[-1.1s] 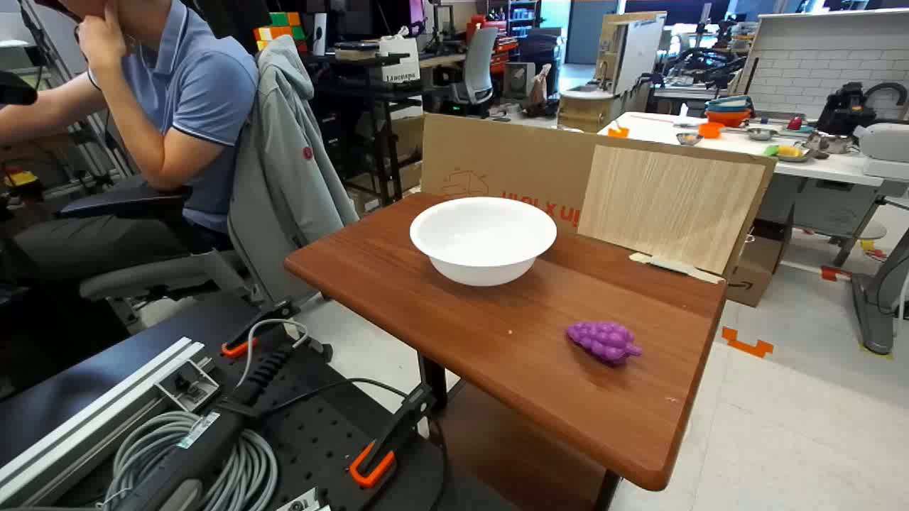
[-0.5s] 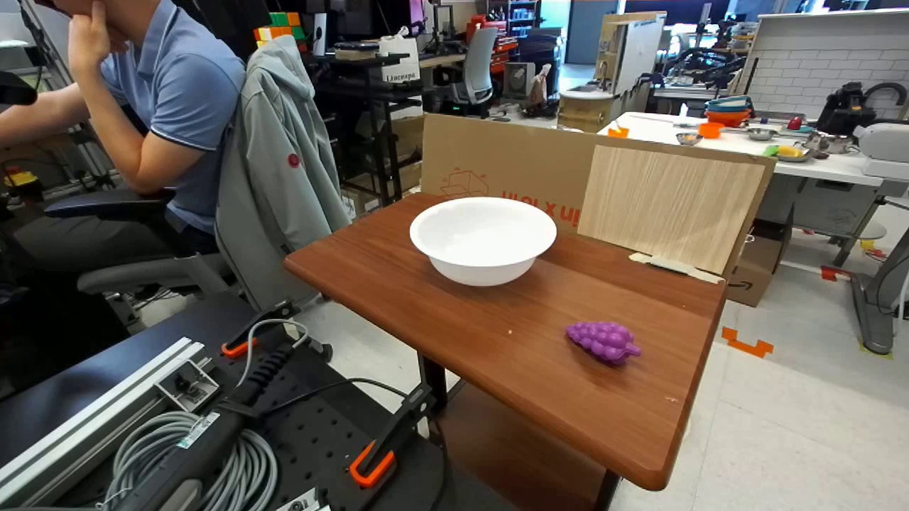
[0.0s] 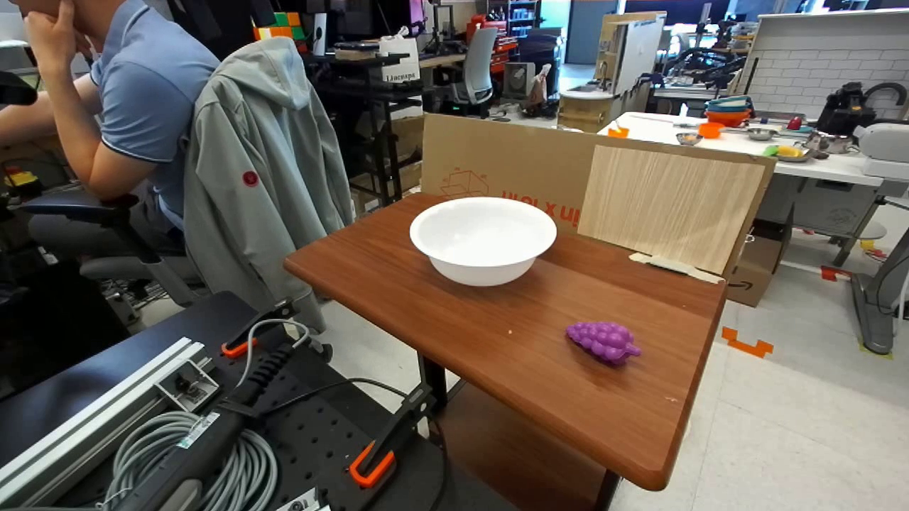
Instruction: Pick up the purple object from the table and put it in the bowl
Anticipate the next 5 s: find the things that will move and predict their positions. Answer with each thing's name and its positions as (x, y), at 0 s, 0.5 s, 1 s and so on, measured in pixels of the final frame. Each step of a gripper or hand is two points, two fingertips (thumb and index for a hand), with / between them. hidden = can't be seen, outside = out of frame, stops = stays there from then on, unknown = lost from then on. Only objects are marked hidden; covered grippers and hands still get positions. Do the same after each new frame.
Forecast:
seated person's hand: (31, 20)/(67, 1) (11, 20)/(38, 5) (9, 20)/(38, 13) (40, 20)/(81, 5) (75, 20)/(119, 2) (87, 22)/(129, 4) (84, 22)/(125, 3) (81, 21)/(119, 10) (73, 23)/(115, 23) (62, 24)/(108, 29) (53, 25)/(90, 17)
gripper: (269, 21)/(214, 34) (309, 25)/(222, 36) (329, 60)/(215, 62) (335, 65)/(221, 66) (398, 92)/(286, 106) (594, 70)/(486, 109) (665, 137)/(577, 170) (675, 167)/(614, 192) (645, 213)/(596, 239) (640, 218)/(592, 243) (599, 250)/(546, 273)

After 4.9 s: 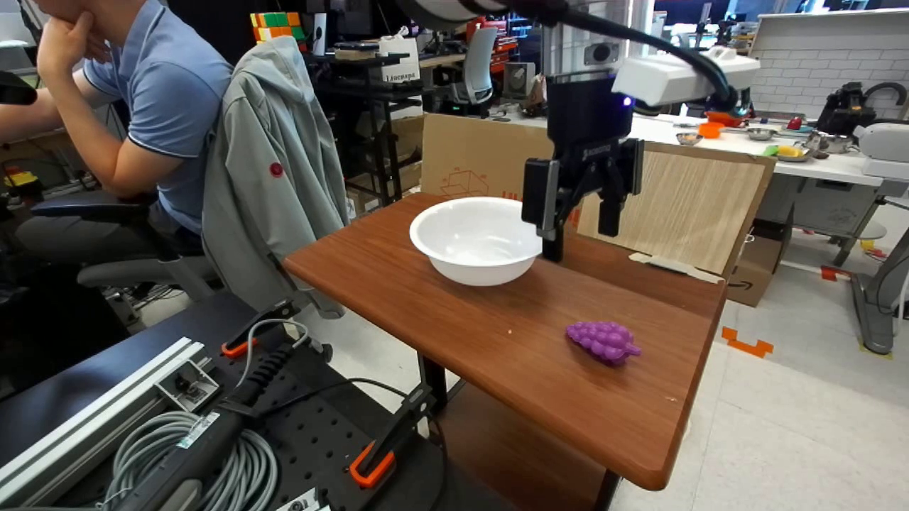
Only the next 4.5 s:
purple toy grapes: (604, 341) (604, 341) (604, 341) (604, 341) (615, 337) (608, 306) (539, 226) (501, 196) (497, 224) (493, 250)
seated person's hand: (51, 24)/(88, 16) (67, 31)/(105, 24) (74, 27)/(125, 44) (90, 27)/(138, 48) (89, 28)/(135, 30) (63, 29)/(115, 52) (29, 32)/(73, 50) (15, 31)/(58, 43) (24, 25)/(72, 31) (33, 20)/(85, 20)
gripper: (607, 238)/(555, 261) (582, 317)/(518, 339) (617, 320)/(547, 343) (640, 328)/(569, 347) (637, 346)/(593, 357) (623, 310)/(589, 321) (553, 193)/(524, 210) (507, 206)/(481, 219) (504, 238)/(472, 251) (498, 188)/(449, 212)

